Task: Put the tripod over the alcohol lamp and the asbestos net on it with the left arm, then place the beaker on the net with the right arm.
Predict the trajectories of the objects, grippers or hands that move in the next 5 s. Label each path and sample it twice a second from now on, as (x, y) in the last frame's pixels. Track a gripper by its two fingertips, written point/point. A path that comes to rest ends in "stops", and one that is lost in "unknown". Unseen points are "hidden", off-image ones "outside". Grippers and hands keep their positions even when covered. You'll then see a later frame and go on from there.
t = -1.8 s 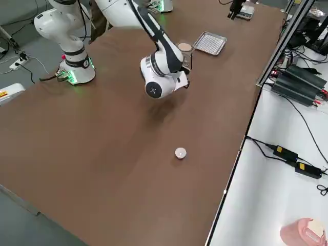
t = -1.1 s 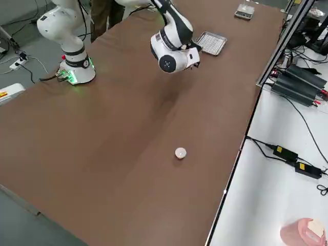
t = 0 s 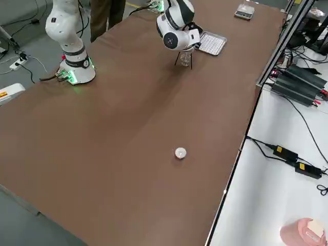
robot's right gripper: (198, 42)/(190, 38) (194, 42)/(187, 37) (193, 40)/(187, 35) (192, 42)/(186, 37) (191, 41)/(184, 36) (190, 41)/(183, 37) (190, 41)/(183, 36) (191, 42)/(182, 35) (192, 43)/(181, 35) (192, 44)/(182, 36) (192, 47)/(182, 38)

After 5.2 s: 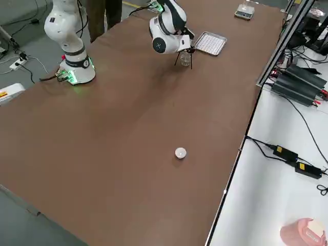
robot's right gripper: (193, 47)/(182, 39) (192, 47)/(181, 38) (194, 48)/(182, 39) (200, 45)/(188, 35) (204, 45)/(191, 35) (205, 62)/(193, 52) (211, 70)/(203, 58) (210, 74)/(210, 60) (211, 70)/(215, 56) (207, 59)/(214, 45) (200, 57)/(206, 44)

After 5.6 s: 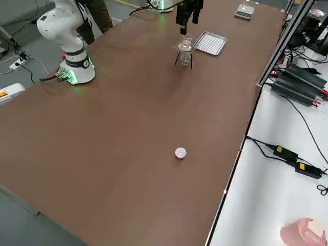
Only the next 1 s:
robot's right gripper: (184, 34)/(195, 24) (177, 38)/(190, 28) (177, 43)/(189, 34)

